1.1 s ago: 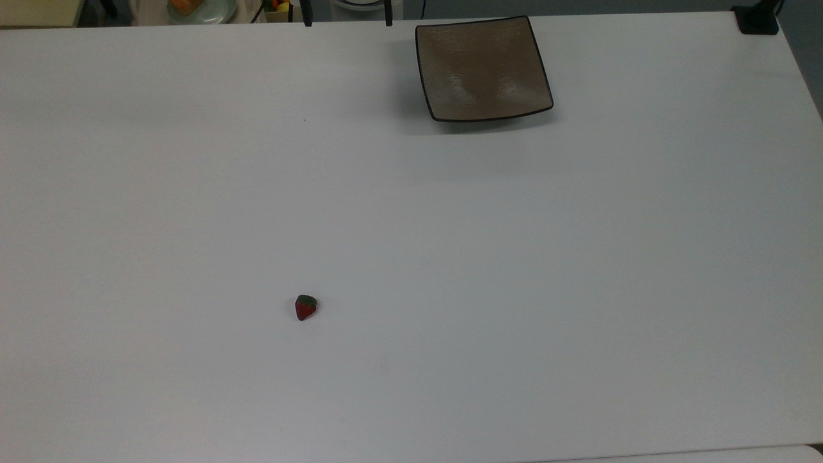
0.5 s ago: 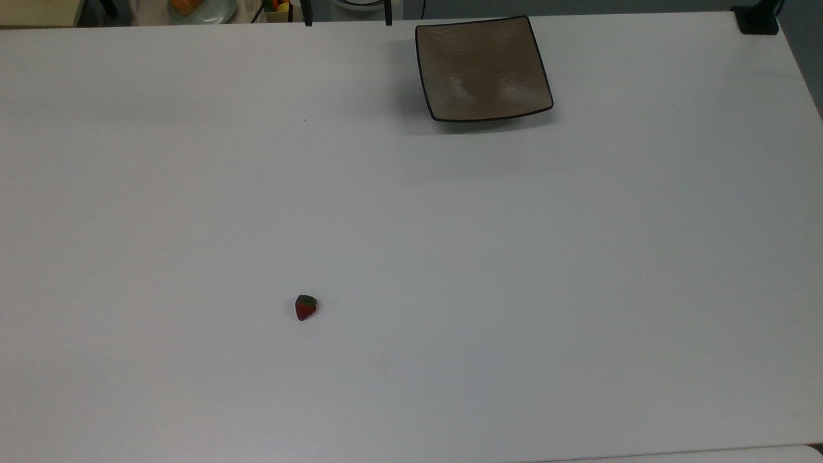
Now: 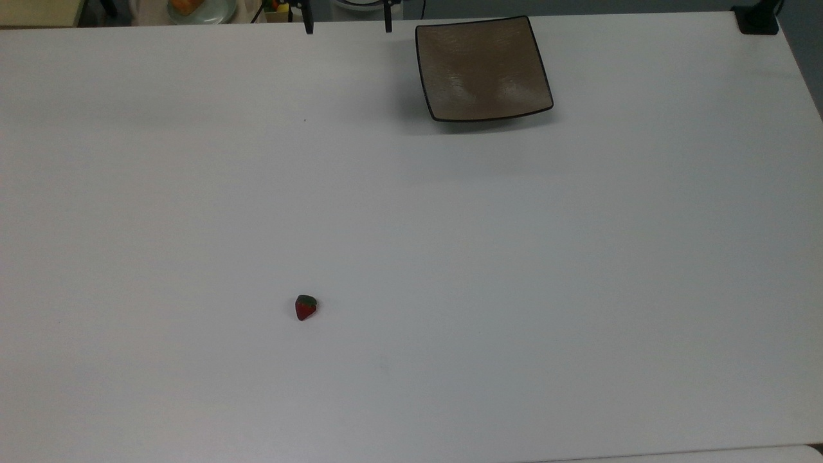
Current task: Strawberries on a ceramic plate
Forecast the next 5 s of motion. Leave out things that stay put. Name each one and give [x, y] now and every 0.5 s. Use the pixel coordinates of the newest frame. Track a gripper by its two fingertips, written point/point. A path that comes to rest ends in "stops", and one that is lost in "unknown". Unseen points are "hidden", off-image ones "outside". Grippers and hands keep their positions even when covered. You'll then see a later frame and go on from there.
red strawberry: [306, 307] [306, 307] [306, 307] [306, 307] [306, 307] [306, 307] [306, 307] [301, 297] [303, 219] [327, 113] [381, 55]
gripper: [311, 30]/[382, 27] [312, 88]/[382, 85] [304, 167]/[372, 166] [291, 235]/[356, 236] [280, 275]/[341, 278] [281, 299]/[340, 301] [299, 313]/[318, 313] [292, 309]/[313, 310] [289, 227]/[311, 228] [315, 119]/[337, 116] [374, 56]/[394, 51]

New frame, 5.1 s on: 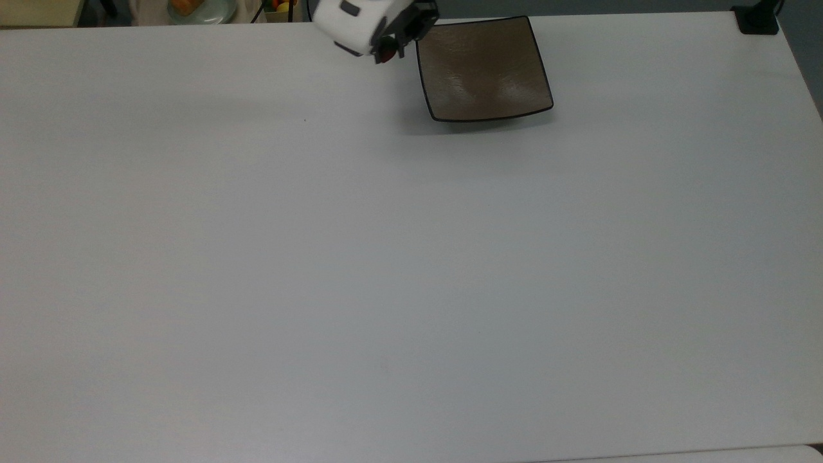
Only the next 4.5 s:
red strawberry: [387, 50] hidden hidden hidden hidden [477, 82] stops
gripper: [381, 54]/[401, 48] [432, 38]/[450, 31] [461, 47]/[478, 41] [474, 68]/[490, 63] [476, 75]/[495, 70] [466, 76]/[517, 65] [429, 67]/[492, 63] [346, 34]/[417, 39] [321, 38]/[393, 35] [319, 42]/[392, 38]

